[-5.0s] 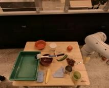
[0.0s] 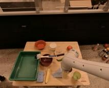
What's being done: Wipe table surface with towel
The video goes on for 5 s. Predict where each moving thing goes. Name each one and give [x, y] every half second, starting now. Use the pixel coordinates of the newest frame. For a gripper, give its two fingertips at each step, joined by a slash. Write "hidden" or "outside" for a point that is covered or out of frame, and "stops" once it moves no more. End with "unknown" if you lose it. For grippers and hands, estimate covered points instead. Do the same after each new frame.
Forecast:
robot's right gripper: [63, 78]/[61, 65] [61, 80]/[59, 66] [60, 81]/[58, 67] [59, 81]/[57, 68] [59, 77]/[58, 73] [60, 76]/[60, 73] [59, 81]/[57, 70] [59, 83]/[55, 70] [60, 82]/[55, 69] [61, 82]/[57, 70] [60, 81]/[57, 72]

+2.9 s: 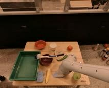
light blue towel: [59, 73] [59, 73] [59, 73] [59, 73] [59, 73] [58, 73] [58, 73] [57, 73] [56, 74] [55, 75] [55, 76]
robot's right gripper: [60, 80]/[58, 70] [59, 83]/[55, 70] [59, 82]/[55, 69] [61, 82]/[57, 69] [61, 82]/[57, 71] [59, 78]/[58, 75] [58, 77]/[58, 76] [58, 77]/[57, 76] [57, 77]/[56, 76] [56, 77]/[56, 76] [56, 79]/[55, 78]

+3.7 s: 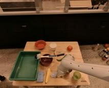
light blue towel: [56, 73] [56, 74] [55, 75] [55, 75] [56, 74] [54, 72] [50, 74] [52, 78] [56, 77] [54, 77] [51, 77]
robot's right gripper: [58, 77]/[57, 76] [57, 77]/[56, 76] [55, 77]/[55, 77] [56, 80]/[56, 79] [58, 77]/[58, 77] [56, 75]/[56, 74] [52, 77]/[52, 76] [54, 82]/[54, 81] [59, 80]/[59, 79] [57, 76]/[57, 75] [53, 77]/[53, 77]

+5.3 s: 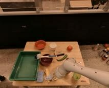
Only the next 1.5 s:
light blue towel: [50, 77] [54, 77] [57, 76] [56, 74]
robot's right gripper: [52, 80]/[52, 79] [57, 83]/[57, 82] [59, 79]/[59, 78] [57, 77]/[57, 76]

